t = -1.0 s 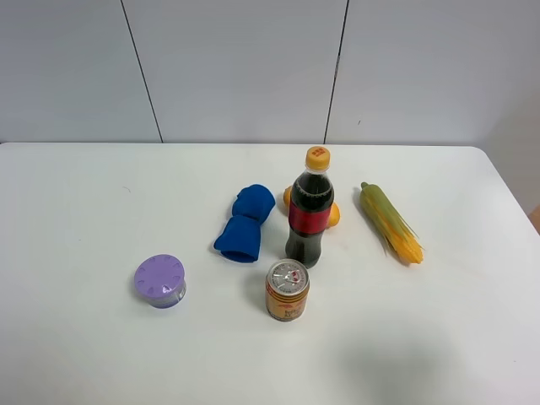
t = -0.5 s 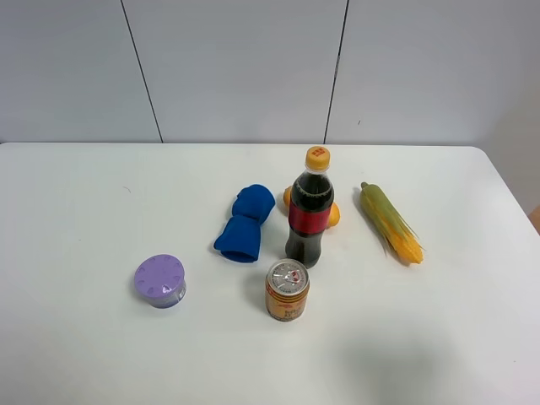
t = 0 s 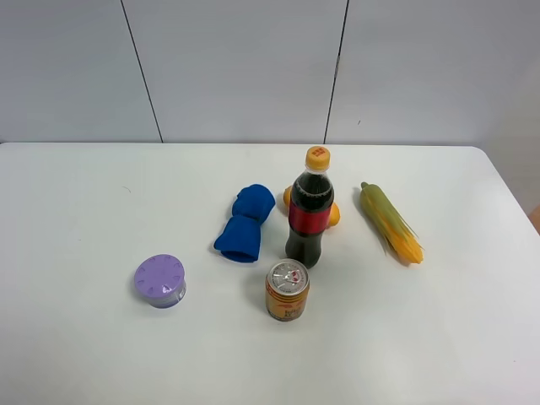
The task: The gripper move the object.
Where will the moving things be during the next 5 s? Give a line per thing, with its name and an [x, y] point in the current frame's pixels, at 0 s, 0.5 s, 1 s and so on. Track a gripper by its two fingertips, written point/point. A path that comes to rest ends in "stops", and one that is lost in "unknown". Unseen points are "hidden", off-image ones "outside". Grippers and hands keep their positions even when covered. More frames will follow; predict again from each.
yellow corn cob with green husk: [391, 223] [391, 223] [391, 223] [391, 223] [391, 223] [396, 225] [436, 116] [334, 23] [170, 117] [154, 174] [159, 198]
black robot gripper: outside [422, 152]/[493, 151] [402, 176]/[467, 171] [378, 206]/[435, 197] [360, 232]/[411, 220] [380, 234]/[408, 223] [413, 130]/[454, 117] [305, 22]/[351, 10] [154, 138]/[192, 123] [142, 192]/[174, 180] [151, 216]/[179, 203]

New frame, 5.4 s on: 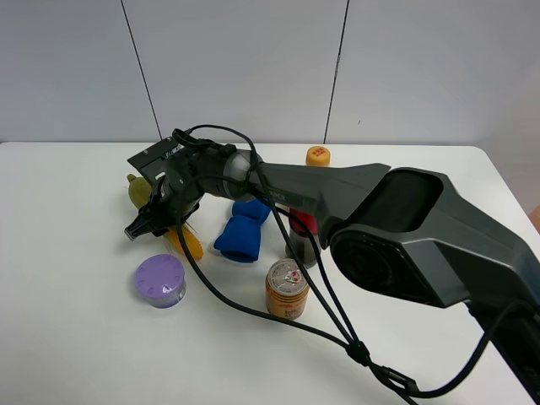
yellow corn cob with green husk: [164, 218] [153, 227] [142, 236] stops

